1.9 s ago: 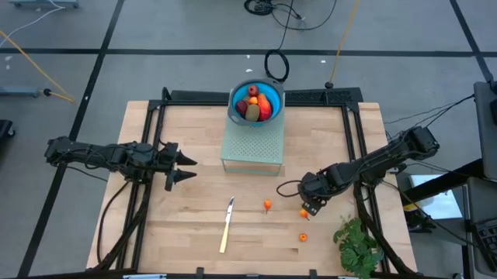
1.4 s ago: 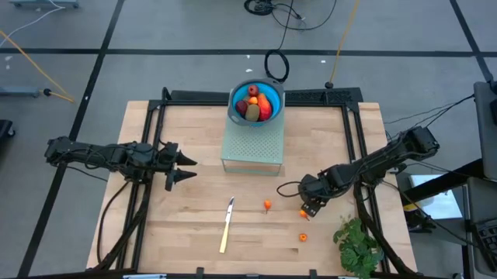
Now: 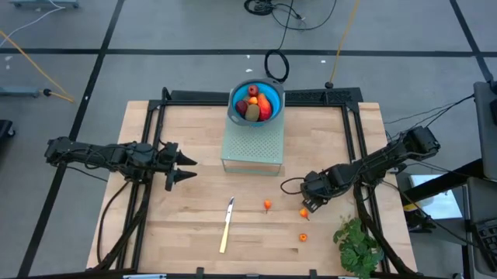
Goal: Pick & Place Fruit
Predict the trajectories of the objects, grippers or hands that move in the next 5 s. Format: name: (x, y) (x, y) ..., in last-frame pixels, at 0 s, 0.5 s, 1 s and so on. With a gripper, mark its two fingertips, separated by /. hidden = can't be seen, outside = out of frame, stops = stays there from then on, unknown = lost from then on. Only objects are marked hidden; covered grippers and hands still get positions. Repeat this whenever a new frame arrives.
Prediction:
small red-orange fruit: hidden hidden (276, 190) (273, 178) (271, 150) (272, 124) (277, 101) (271, 98) (262, 100) stops
robot's right gripper: (315, 204)/(319, 200) (294, 206)/(298, 204) (273, 193)/(274, 191) (269, 181)/(269, 178) (267, 154)/(268, 146) (268, 127)/(270, 120) (275, 103)/(278, 97) (266, 102)/(269, 96) (258, 105)/(260, 99) stops

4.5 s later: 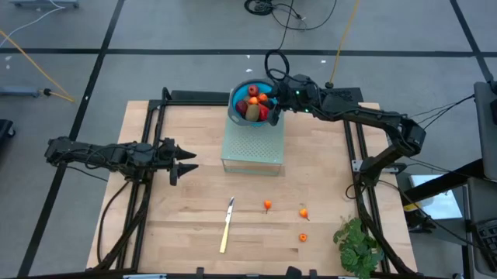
robot's right gripper: (259, 101)/(262, 96) (259, 101)/(262, 96) (258, 103)/(262, 97) (260, 102)/(263, 98) (264, 124)/(264, 124) (262, 165)/(262, 165) (271, 205)/(271, 205) (290, 215)/(290, 215) (301, 213)/(301, 212) (300, 215)/(305, 208) (304, 223)/(312, 216)

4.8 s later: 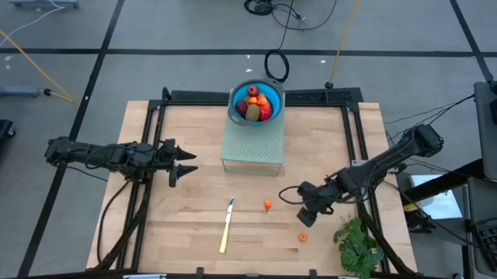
robot's right gripper: (301, 221)/(308, 213) (304, 222)/(312, 215) (303, 221)/(310, 214) (304, 216)/(313, 209) (304, 219)/(313, 213) (301, 222)/(310, 213) (300, 219)/(309, 210) (300, 217)/(309, 209) (298, 213)/(307, 205) (301, 212)/(309, 204) (303, 210)/(307, 207)

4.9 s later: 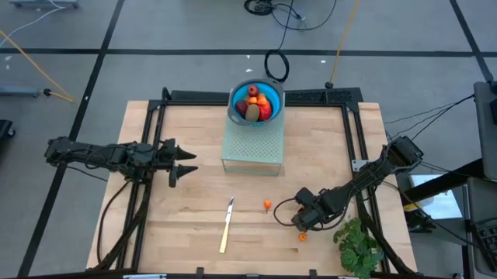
small yellow-orange fruit: (302, 210) hidden (283, 164) (284, 151) (285, 137) (285, 127) (281, 115) (274, 103) (266, 100) (263, 105) (263, 107)
robot's left gripper: (197, 157)/(198, 168) (197, 157)/(198, 167) (197, 157)/(198, 167) (197, 153)/(199, 163) (196, 152)/(199, 162) (196, 152)/(199, 162) (196, 151)/(199, 161) (195, 147)/(198, 156) stops
robot's right gripper: (303, 210)/(308, 206) (299, 206)/(302, 203) (282, 180)/(284, 178) (280, 151)/(281, 149) (281, 139)/(281, 135) (281, 130)/(282, 123) (278, 117)/(280, 109) (270, 102)/(273, 96) (261, 103)/(263, 97) (258, 108)/(261, 102) (259, 110)/(261, 105)

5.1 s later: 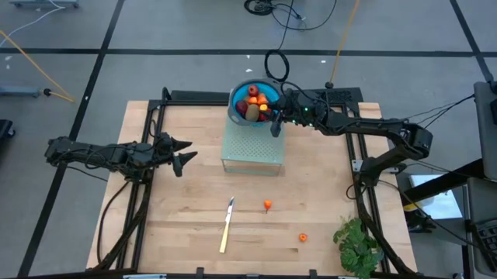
small yellow-orange fruit: (263, 108) (262, 113) (261, 118) stops
robot's right gripper: (259, 110)/(261, 105) (259, 111)/(262, 106) (258, 110)/(261, 103) (267, 116)/(267, 115) (267, 149)/(267, 149) (270, 189)/(270, 189) (269, 209)/(269, 209) (268, 216)/(268, 216) (267, 215)/(267, 214) (267, 213)/(264, 209) (268, 213)/(262, 203)

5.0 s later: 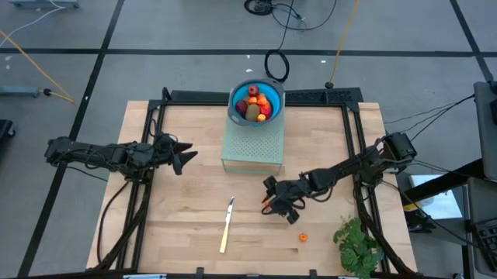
small orange fruit with stem: (267, 205) (267, 205) (267, 205) (267, 205) (267, 205) (266, 203) (260, 196) (254, 190) (253, 188) (257, 186) (267, 191)
robot's right gripper: (268, 213)/(262, 203) (267, 211)/(261, 201) (266, 209)/(260, 199) (268, 209)/(262, 201) (268, 208)/(263, 202) (266, 206)/(263, 201) (261, 198)/(259, 191) (253, 192)/(252, 185) (252, 189)/(251, 185) (257, 183)/(254, 183) (278, 198)/(271, 198)

